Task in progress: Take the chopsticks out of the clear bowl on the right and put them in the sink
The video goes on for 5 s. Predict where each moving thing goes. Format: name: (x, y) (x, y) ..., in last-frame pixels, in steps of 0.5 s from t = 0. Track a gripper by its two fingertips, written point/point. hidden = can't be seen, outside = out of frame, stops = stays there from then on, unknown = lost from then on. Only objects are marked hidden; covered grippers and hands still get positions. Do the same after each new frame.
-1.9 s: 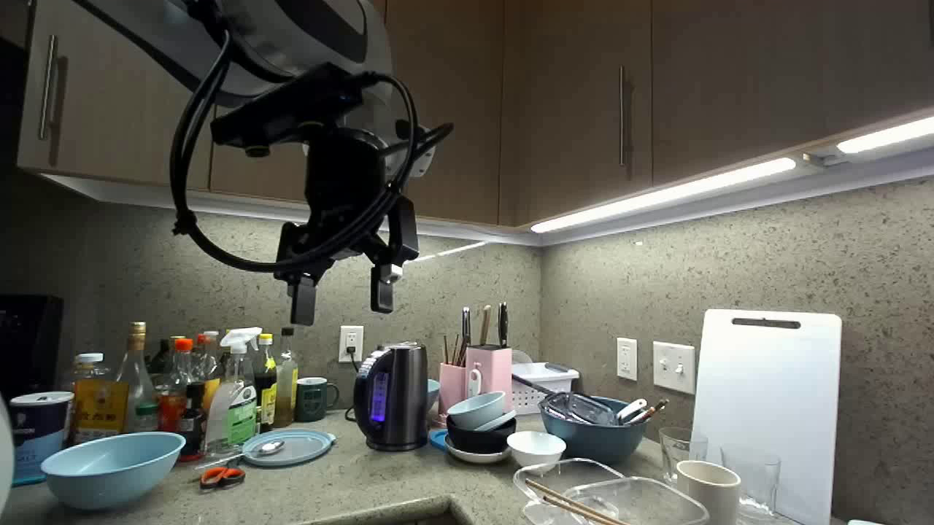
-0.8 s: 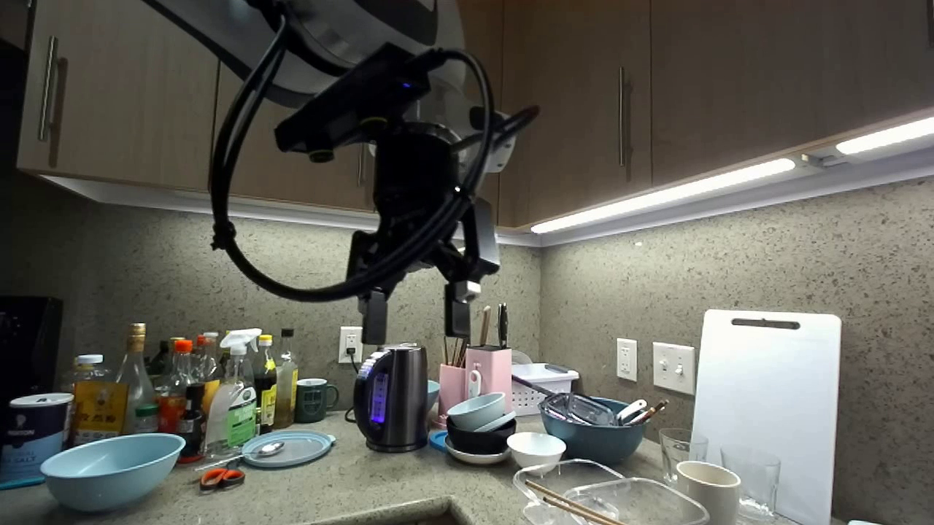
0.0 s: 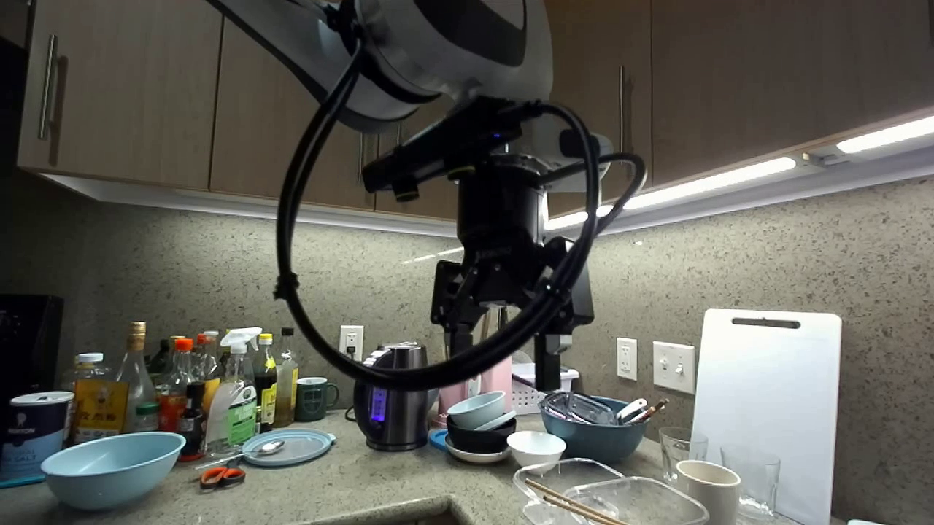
gripper: (545, 390)/(464, 380) (652, 422)/(562, 410) (666, 427)/(578, 415) (662, 447)/(585, 436) (686, 454)/(611, 448) (670, 452)/(600, 445) (640, 457)/(580, 456) (614, 466)/(558, 461) (574, 477)/(531, 459) (570, 491)/(527, 472) (562, 510)/(524, 493)

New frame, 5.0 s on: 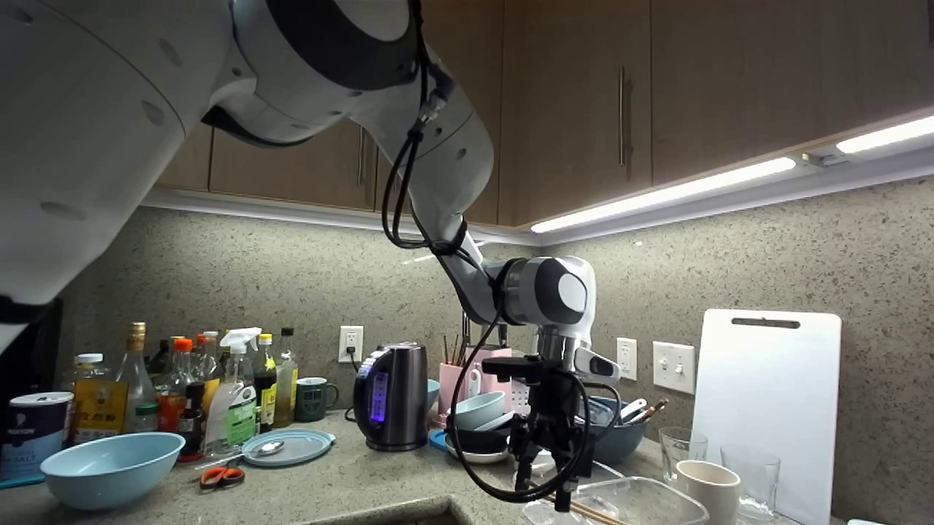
wooden chopsticks: (575, 505) (580, 502) (581, 494) (578, 470) (575, 437) (606, 447) (646, 472) (641, 471) hidden hidden hidden
gripper: (562, 510)/(524, 493) (551, 508)/(534, 500) (547, 501)/(540, 497) (546, 479)/(539, 477) (538, 433)/(531, 431) (555, 442)/(547, 438) (573, 462)/(566, 457) (626, 482)/(618, 475) outside outside outside

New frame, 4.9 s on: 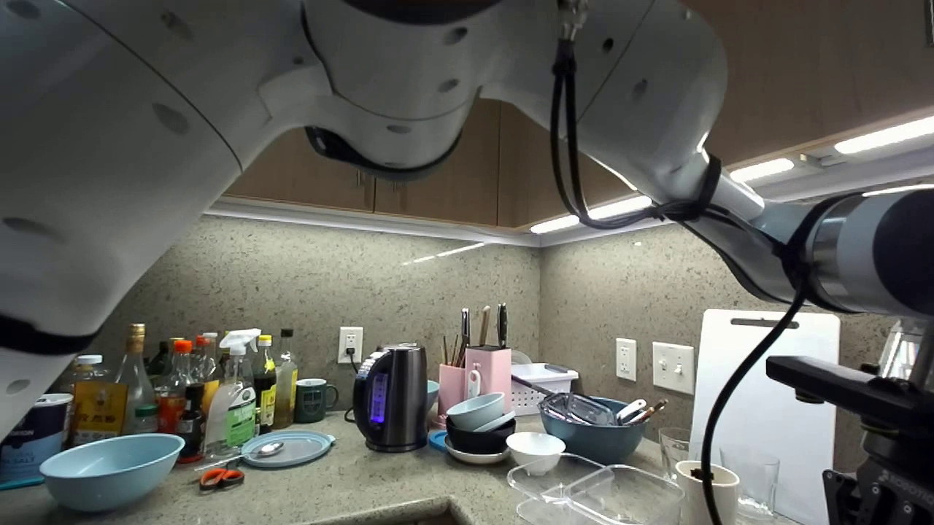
gripper: outside outside outside outside outside outside outside outside outside (744, 434)/(696, 421) (652, 424)/(600, 418)

